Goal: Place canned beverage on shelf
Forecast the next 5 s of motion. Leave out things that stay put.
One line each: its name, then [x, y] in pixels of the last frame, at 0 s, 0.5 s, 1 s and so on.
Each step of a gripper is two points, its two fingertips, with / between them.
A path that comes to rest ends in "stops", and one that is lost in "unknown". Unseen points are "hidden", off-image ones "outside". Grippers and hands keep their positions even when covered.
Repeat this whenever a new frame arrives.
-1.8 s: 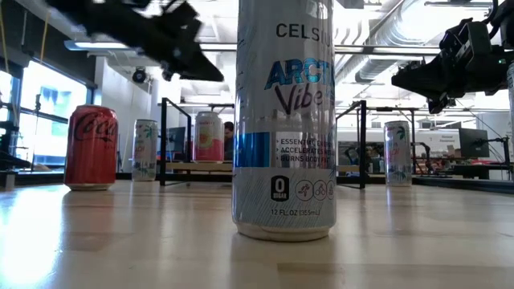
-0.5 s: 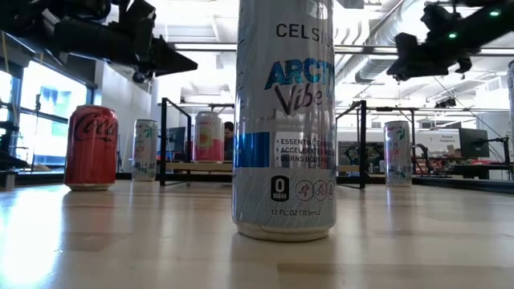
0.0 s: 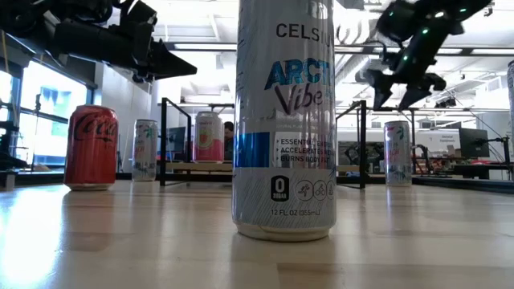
slim white can with palm print: [398, 153] [398, 153] [400, 153] [402, 142] [388, 107] [350, 45] hidden hidden hidden [244, 132] [243, 132]
robot's right gripper: [376, 111]/[397, 112] [383, 126]/[405, 124] [383, 134]/[405, 130] [387, 134]/[405, 131] [385, 83]/[402, 80] [318, 22]/[330, 25] [257, 58]/[265, 59] [242, 94]/[248, 95] [233, 105]/[239, 105] [232, 113]/[238, 113] [230, 113]/[238, 111]

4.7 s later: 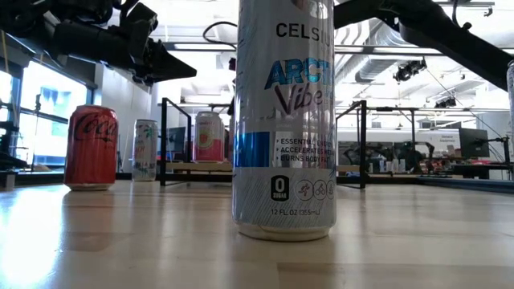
robot's left gripper: [198, 73]/[198, 73] [198, 72]/[198, 72] [197, 76]/[197, 76] [191, 79]/[191, 79] [180, 61]/[180, 61] [154, 48]/[154, 48] [151, 90]/[154, 91] [142, 107]/[153, 109] [141, 119]/[154, 120] [143, 122]/[156, 123] [138, 118]/[152, 119]
robot's right gripper: [229, 112]/[236, 111] [229, 108]/[237, 107] [234, 84]/[241, 80] [241, 84]/[242, 84] [261, 61]/[261, 61] [304, 43]/[304, 43] [307, 44]/[307, 44] [307, 47]/[307, 47] stops

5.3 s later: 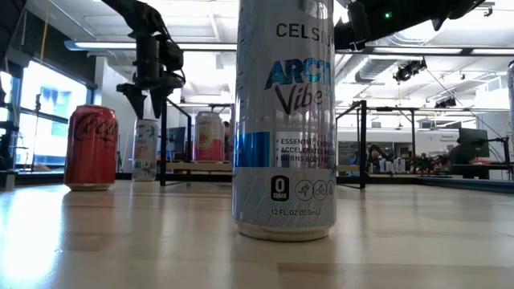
slim white can with palm print: [145, 150] [145, 150] [145, 150] [145, 150] [145, 150] [145, 150] [145, 150] [142, 142] [127, 104] [112, 65] [129, 40]
robot's left gripper: [141, 119]/[156, 118] [140, 118]/[155, 118] [140, 118]/[155, 118] [142, 118]/[157, 117] [140, 118]/[157, 117] [139, 124]/[156, 123] [138, 130]/[154, 130] [141, 128]/[152, 128] [122, 86]/[136, 83] [95, 47]/[111, 39] [108, 23]/[120, 8]

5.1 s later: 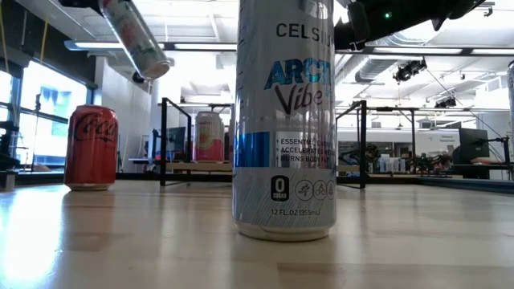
slim white can with palm print: [134, 36] [178, 70] [222, 103] [234, 116] [239, 117] [238, 127] [237, 127] [238, 128] [240, 128] [242, 128] [244, 128]
robot's left gripper: [116, 21]/[127, 4] [185, 35]/[198, 21] [217, 86]/[233, 80] [219, 96]/[235, 91] [224, 97]/[241, 92] [223, 107]/[240, 103] [222, 107]/[240, 102] [225, 107]/[243, 102] [223, 107]/[245, 101] [219, 89]/[238, 84] [238, 64]/[254, 60]
robot's right gripper: [308, 48]/[308, 48] [308, 48]/[308, 48] [308, 49]/[308, 49] [308, 49]/[308, 49] [308, 49]/[308, 49] [308, 49]/[308, 49] [308, 49]/[308, 49] [309, 51]/[309, 51] [309, 51]/[309, 51] [309, 52]/[309, 52] [304, 59]/[304, 59]

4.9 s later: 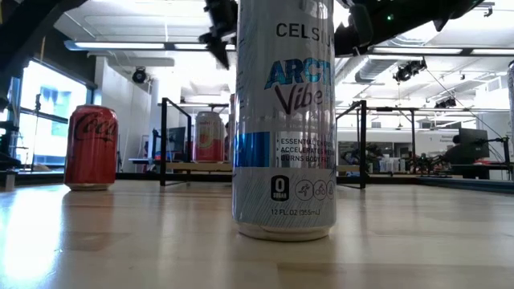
robot's left gripper: [228, 70]/[244, 67] [232, 73]/[245, 65] [206, 70]/[217, 59] [222, 77]/[225, 75] [232, 86]/[232, 86] [233, 101]/[233, 101] [235, 106]/[235, 106] [233, 110]/[233, 110] [220, 92]/[220, 92] [217, 102]/[217, 102] [230, 109]/[230, 109]
robot's right gripper: [308, 56]/[308, 56] [281, 75]/[281, 75] [254, 89]/[254, 89] [244, 100]/[244, 100] [245, 100]/[245, 100] [244, 106]/[244, 106] [248, 112]/[248, 112] [254, 116]/[254, 116] [257, 119]/[257, 119] [253, 112]/[253, 112] [251, 108]/[251, 108]

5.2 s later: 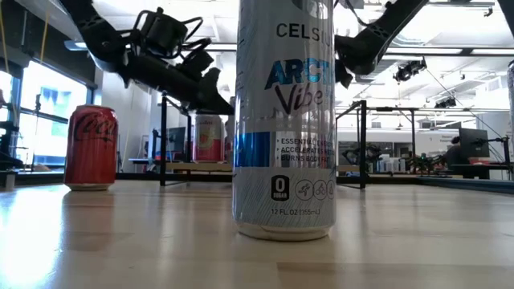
robot's left gripper: [235, 112]/[235, 112] [253, 114]/[253, 114] [248, 120]/[248, 120] [255, 113]/[255, 113] [231, 97]/[231, 97] [214, 100]/[214, 100] [214, 100]/[214, 100] [213, 103]/[213, 103] stops
robot's right gripper: [253, 108]/[253, 108] [266, 89]/[266, 89] [267, 90]/[267, 90] [268, 93]/[268, 93] [275, 97]/[275, 97] [305, 61]/[305, 61] outside/[300, 21] outside outside/[256, 1] outside outside

